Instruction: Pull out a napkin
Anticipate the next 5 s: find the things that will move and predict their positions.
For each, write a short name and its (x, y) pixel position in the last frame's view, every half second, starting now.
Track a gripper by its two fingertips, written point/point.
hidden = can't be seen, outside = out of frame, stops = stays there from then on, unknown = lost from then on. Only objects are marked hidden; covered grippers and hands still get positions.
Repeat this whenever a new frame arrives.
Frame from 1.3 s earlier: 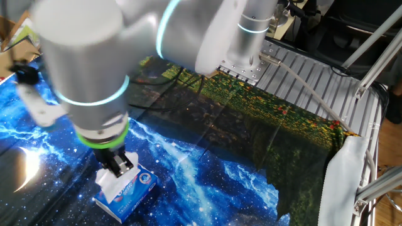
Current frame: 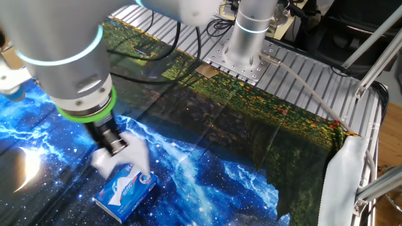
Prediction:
white napkin: (122, 155) (124, 156) (132, 156) (134, 156) (134, 156) (137, 155) (154, 149) stops
black robot gripper: (116, 151)/(119, 153) (115, 150)/(118, 153) (124, 150)/(127, 153) (126, 150)/(129, 153) (126, 150)/(129, 153) (130, 148)/(133, 151) (148, 140)/(151, 143) (151, 139)/(155, 142) stops

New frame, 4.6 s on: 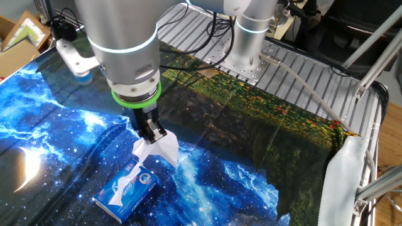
white napkin: (157, 148) (156, 150) (157, 150) (157, 149) (163, 146) (163, 146) (163, 146) (178, 161) (199, 180) stops
black robot gripper: (151, 139)/(155, 142) (151, 140)/(155, 143) (150, 141)/(153, 143) (148, 141)/(151, 144) (155, 138)/(158, 141) (155, 138)/(158, 141) (155, 138)/(158, 141) (172, 131)/(183, 141) (196, 122)/(217, 141) stops

